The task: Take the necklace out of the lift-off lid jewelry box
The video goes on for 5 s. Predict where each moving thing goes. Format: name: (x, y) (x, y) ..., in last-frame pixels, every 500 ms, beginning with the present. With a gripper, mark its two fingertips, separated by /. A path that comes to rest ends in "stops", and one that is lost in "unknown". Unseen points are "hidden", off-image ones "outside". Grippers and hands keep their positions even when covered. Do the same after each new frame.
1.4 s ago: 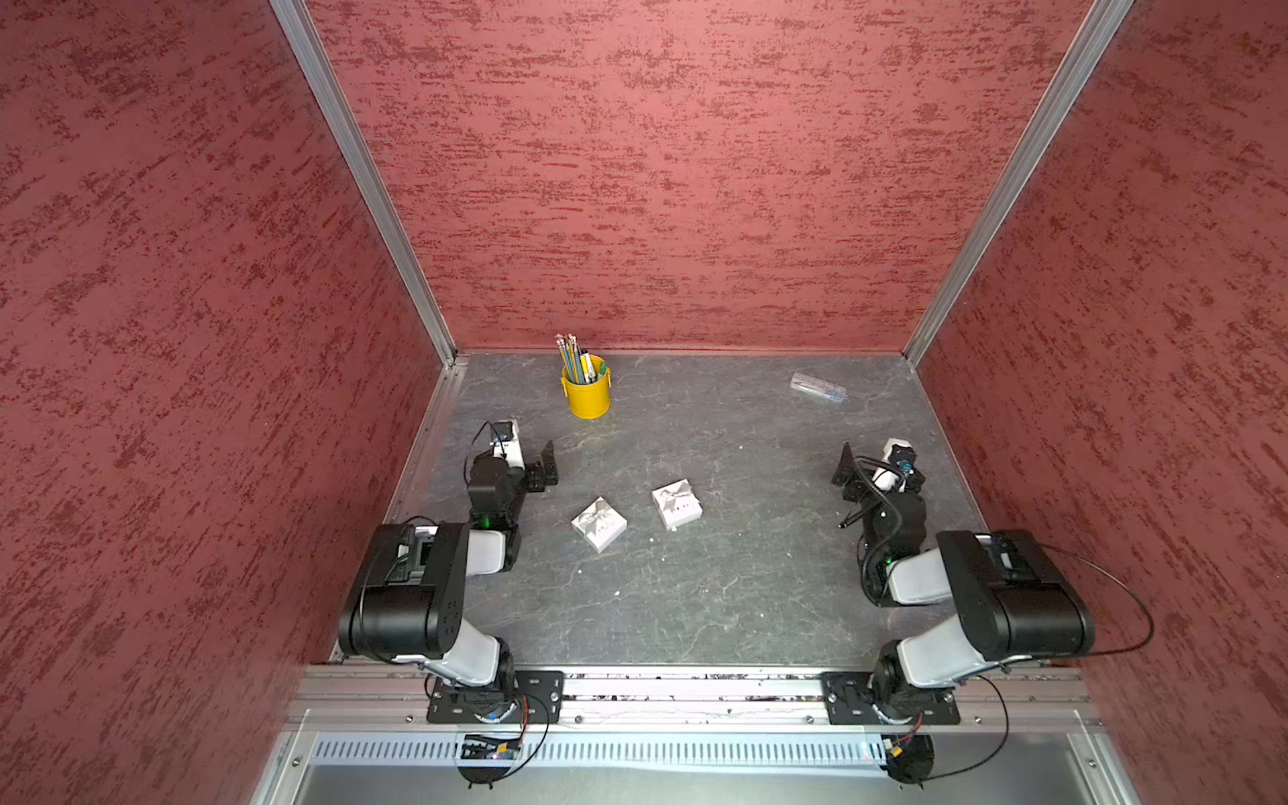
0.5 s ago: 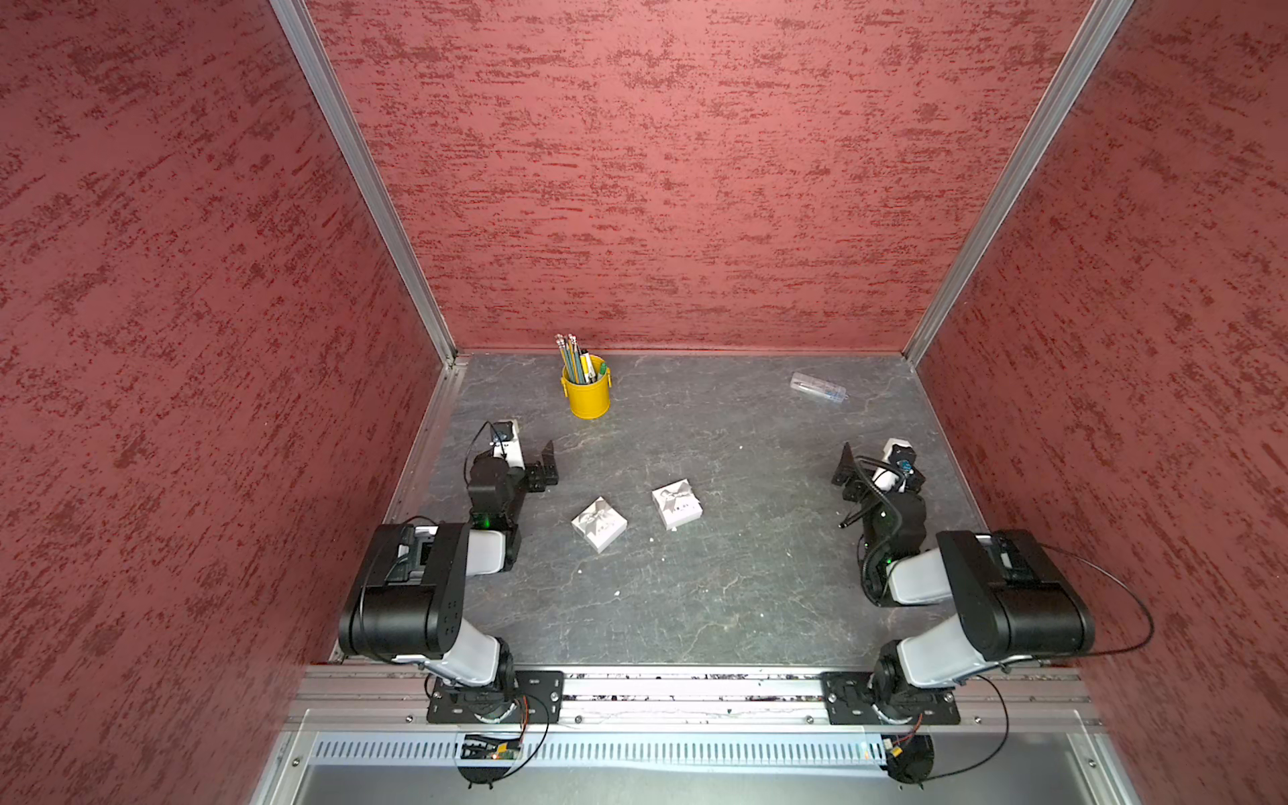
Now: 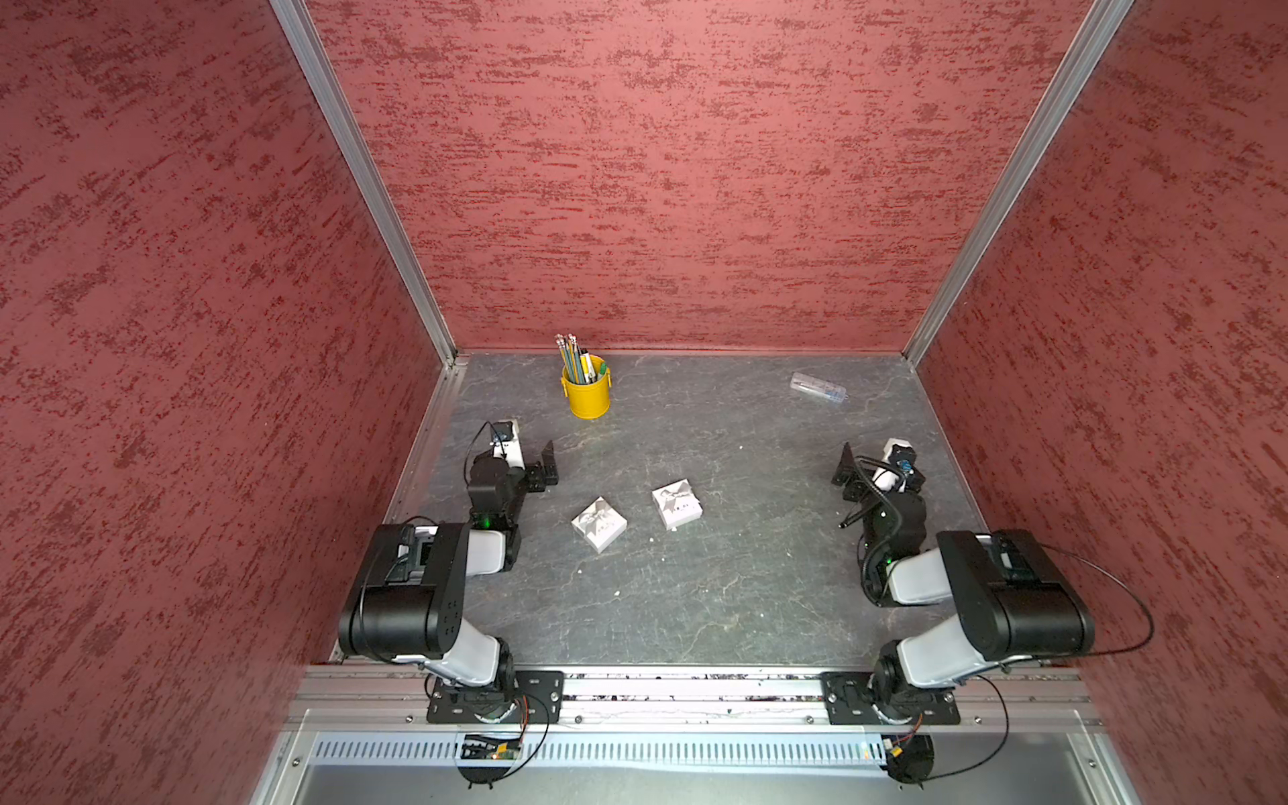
white box lid with bow: (676, 501) (676, 501) (676, 501) (676, 501) (676, 501) (676, 501) (678, 501) (680, 498) (685, 491) (694, 477) (693, 480)
white jewelry box base: (678, 507) (678, 507) (678, 507) (678, 507) (678, 507) (678, 507) (680, 505) (682, 502) (687, 495) (696, 481) (693, 484)
robot's left gripper: (503, 446)/(549, 444) (505, 445)/(552, 443) (483, 445)/(533, 429) (560, 507)/(600, 496) (614, 523)/(651, 518) (610, 520)/(649, 515) (608, 520)/(648, 516) (607, 510)/(646, 525) (626, 500)/(662, 538) (653, 493)/(684, 536) (655, 478)/(687, 518)
robot's right gripper: (851, 445)/(901, 456) (854, 443)/(904, 455) (849, 394)/(896, 409) (726, 444)/(768, 442) (663, 495)/(704, 483) (653, 508)/(694, 493) (662, 510)/(696, 495) (666, 501)/(697, 488) (672, 496)/(704, 483) (681, 481)/(715, 467) (681, 483)/(714, 469)

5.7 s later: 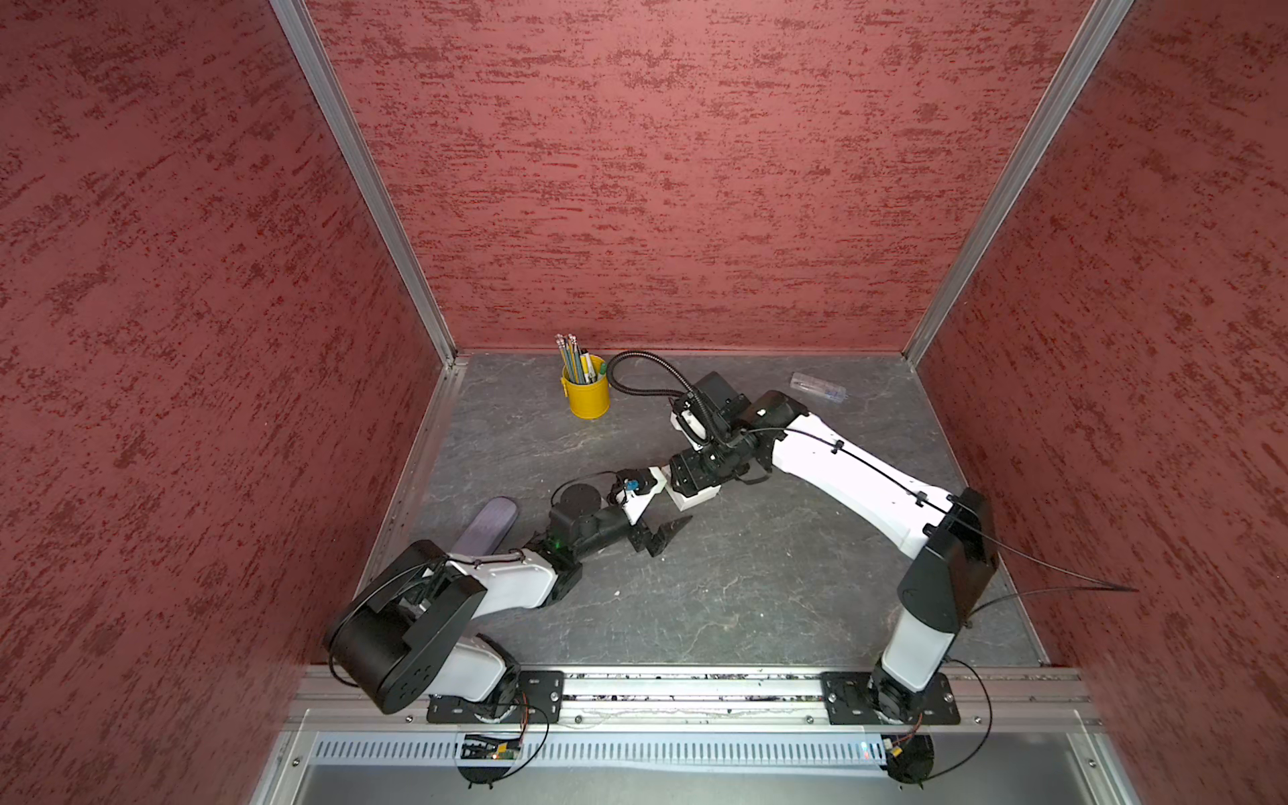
white box lid with bow: (692, 483) (692, 483) (692, 485) (692, 485) (692, 485) (692, 485) (692, 484) (702, 474) (733, 461) (759, 475) (759, 475)
robot's right gripper: (677, 484)/(709, 471) (676, 486)/(708, 473) (679, 479)/(713, 467) (677, 475)/(718, 463) (673, 486)/(714, 474) (669, 492)/(706, 481) (672, 490)/(704, 480) (676, 485)/(708, 476) (726, 443)/(762, 439) (772, 463)/(808, 466) (765, 435)/(795, 438)

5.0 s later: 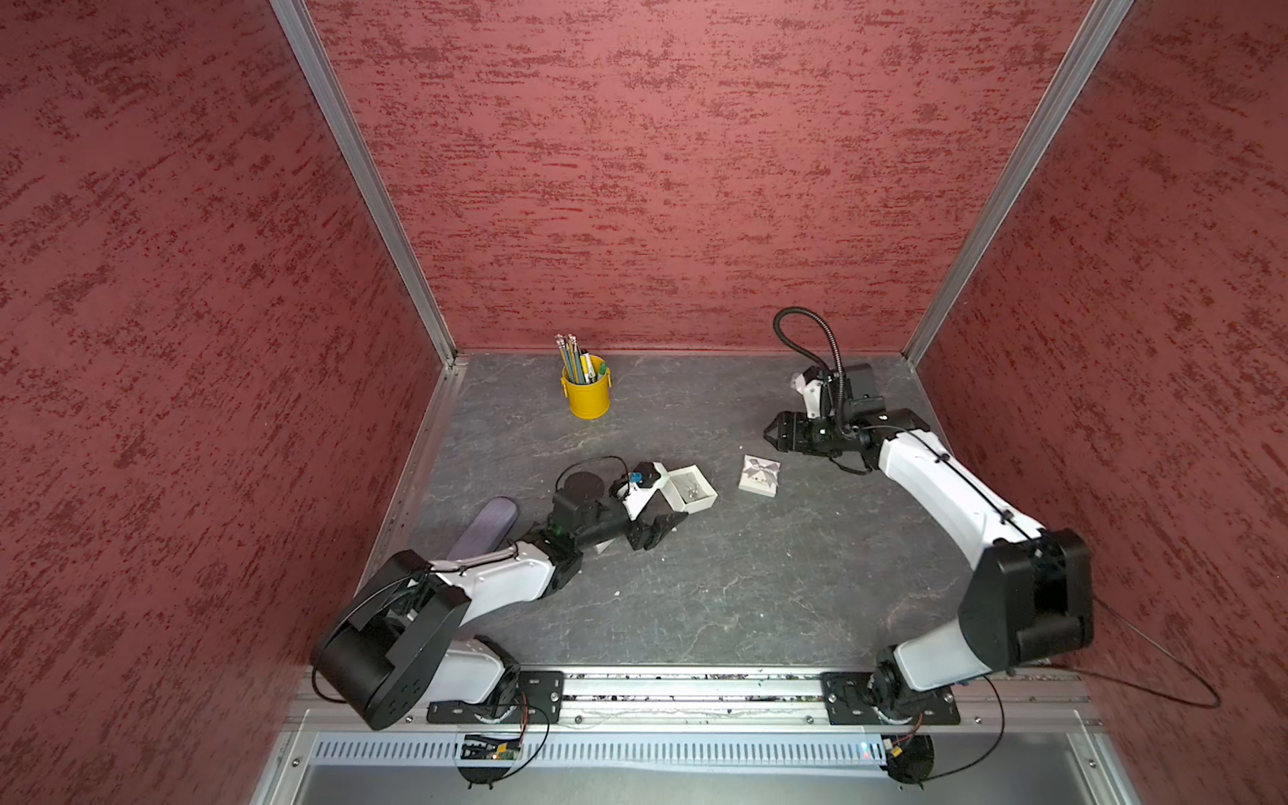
white jewelry box base: (688, 489) (695, 485) (696, 489) (694, 491) (712, 523) (707, 532) stops
grey square insert pad: (688, 489) (695, 485) (696, 489) (694, 489) (712, 521) (707, 530) (703, 537) (705, 538) (706, 539) hidden hidden
thin silver necklace: (690, 493) (698, 487) (698, 491) (696, 491) (712, 525) (707, 533) (702, 539) hidden hidden hidden hidden
robot's left gripper: (666, 484)/(685, 513) (675, 481)/(693, 512) (675, 481)/(693, 513) (670, 479)/(694, 518) (639, 492)/(677, 525) (597, 515)/(642, 525) (621, 533)/(650, 530) (641, 540)/(669, 534) stops
robot's right gripper: (765, 435)/(795, 438) (711, 472)/(733, 467) (706, 486)/(717, 483) (710, 487)/(711, 487) (730, 520)/(731, 520) (714, 535)/(728, 533) (697, 512)/(717, 509) (696, 532)/(719, 529) (696, 540)/(721, 536) stops

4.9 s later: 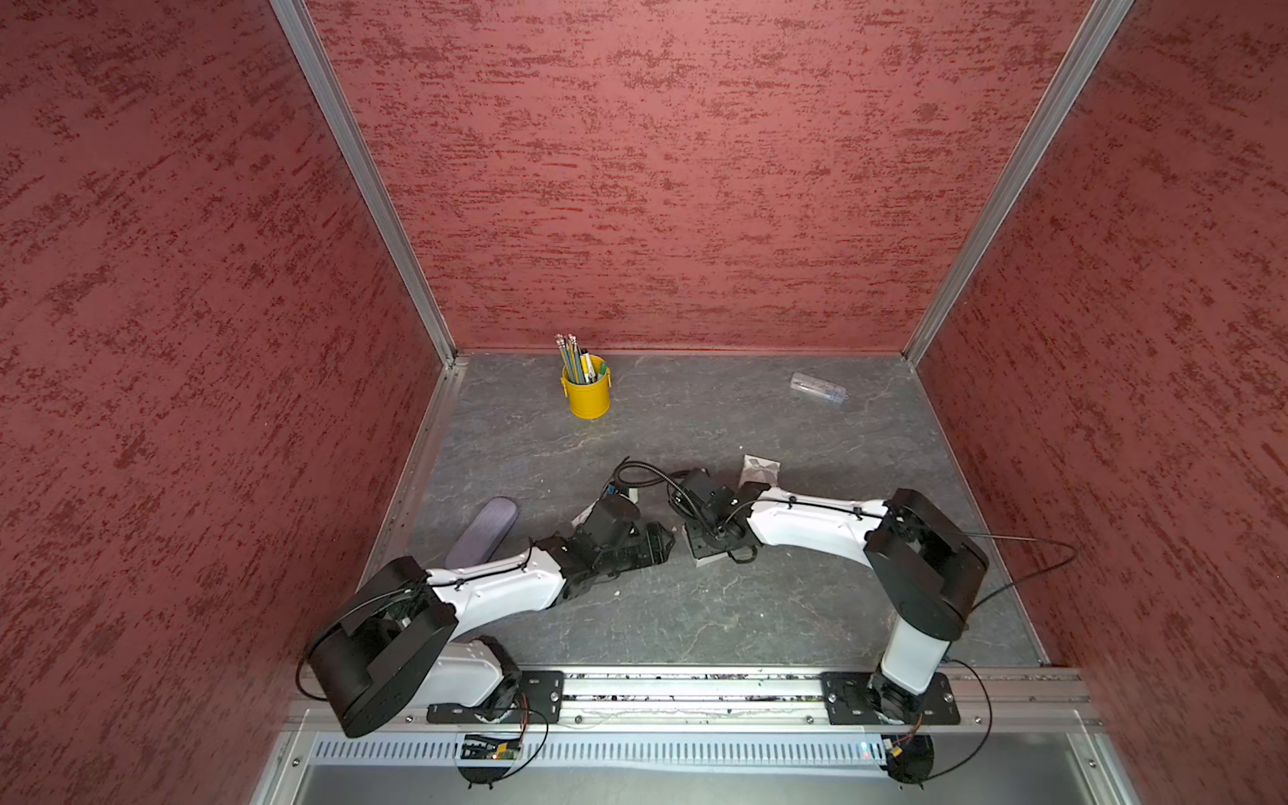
grey square insert pad: hidden hidden hidden hidden hidden (702, 492) (707, 457) stops
robot's left gripper: (646, 546)/(673, 540) (663, 543)/(678, 539) (675, 538)/(689, 534) (672, 538)/(686, 534) (669, 540)/(685, 535) (656, 506)/(676, 508) (687, 490)/(703, 497) (693, 479)/(704, 482) (699, 476)/(712, 481) stops
robot's right gripper: (697, 543)/(715, 539) (700, 542)/(712, 539) (698, 537)/(707, 535) (696, 535)/(704, 534) (697, 531)/(704, 530) (698, 487)/(707, 487) (703, 456)/(711, 456) stops

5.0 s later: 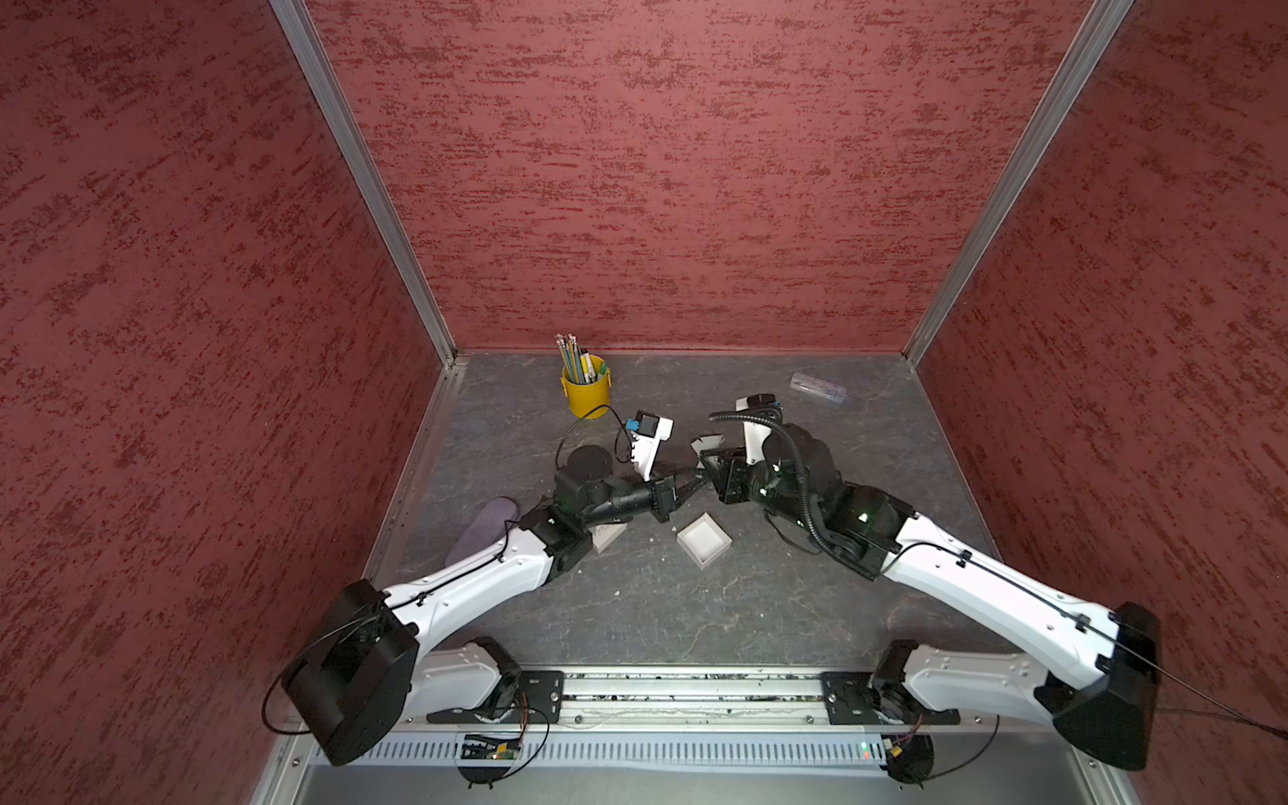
grey square insert pad: (708, 451) (708, 451) (691, 441) (707, 448) (706, 446) (703, 450) (700, 467) (694, 484) (671, 490) (626, 493) (619, 498)
thin silver necklace: hidden (708, 445) (695, 439) (711, 446) (710, 446) (714, 443) (718, 435) (712, 421) (711, 404) (635, 444) (616, 460)
robot's left gripper: (708, 473)/(709, 473) (702, 475)/(702, 476) (684, 459)/(684, 459) (695, 462)/(695, 463) (692, 463)/(692, 464) (685, 464)/(686, 464) (681, 486)/(681, 486) (686, 507)/(686, 508) (666, 513)/(666, 514) (619, 512)/(619, 512) (611, 519)/(612, 520)
robot's right gripper: (701, 457)/(713, 456) (692, 459)/(717, 456) (718, 459)/(744, 450) (695, 478)/(722, 460) (705, 460)/(710, 457) (718, 453)/(719, 452) (737, 411)/(738, 410) (734, 387)/(736, 386) (727, 401)/(729, 401) (636, 438)/(637, 437) (608, 439)/(609, 438)

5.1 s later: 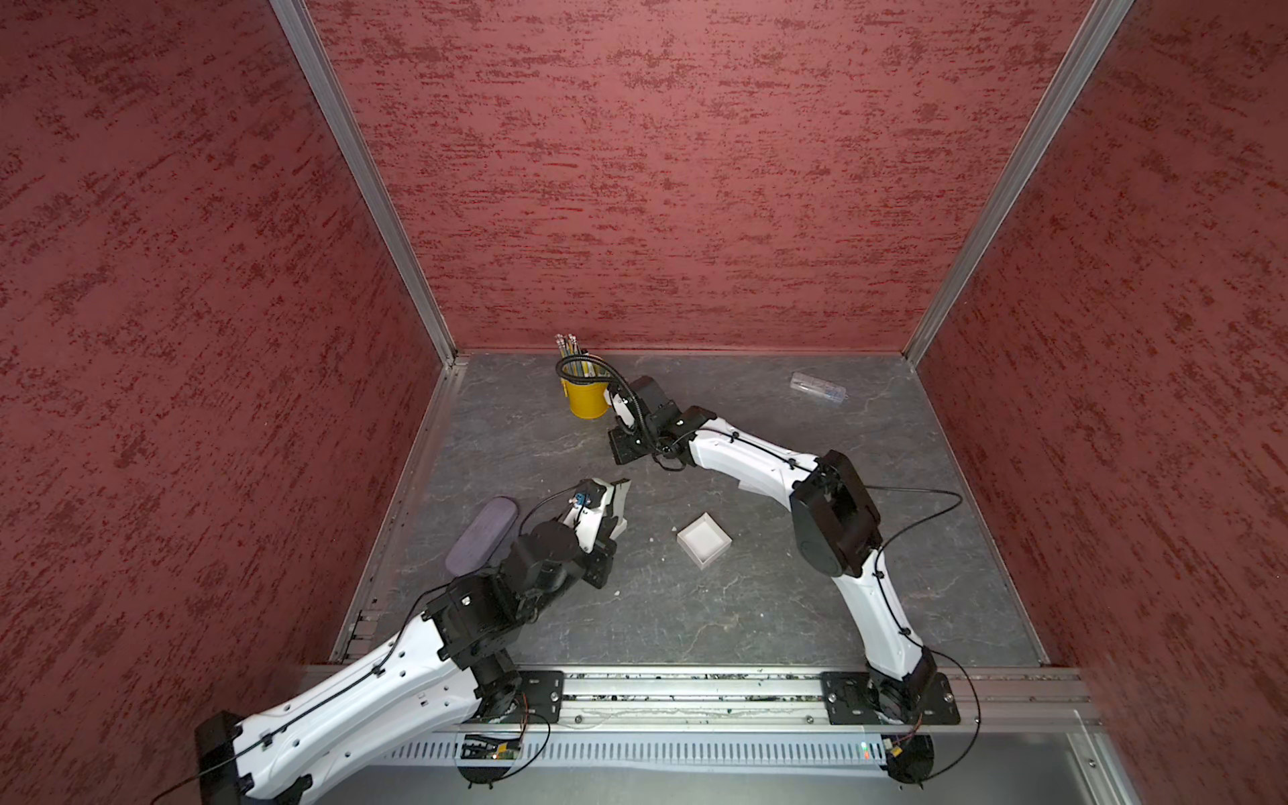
grey square insert pad: (620, 499) (638, 501) (652, 472) (661, 447) (668, 440) (667, 438) (695, 473) (715, 511) (714, 531) (706, 540) (706, 541)
thin silver necklace: (616, 461) (643, 452) (653, 448) stops
robot's left gripper: (615, 520)/(615, 520) (635, 518)/(635, 518) (647, 492)/(647, 493) (657, 461)/(658, 461) (666, 458)/(666, 458) (654, 459)/(660, 463) (638, 493)/(655, 494) (660, 554)/(670, 553) (671, 548)/(679, 547) (679, 540)/(686, 538) (680, 539)/(686, 537)
robot's right gripper: (617, 439)/(619, 438) (677, 438)/(689, 435) (709, 428)/(730, 422) (697, 431)/(706, 422) (678, 447)/(677, 438) (676, 442)/(675, 442) (704, 463)/(705, 463) (730, 524)/(730, 524) (723, 536)/(724, 535) (715, 546)/(716, 546) (707, 544)/(723, 540)

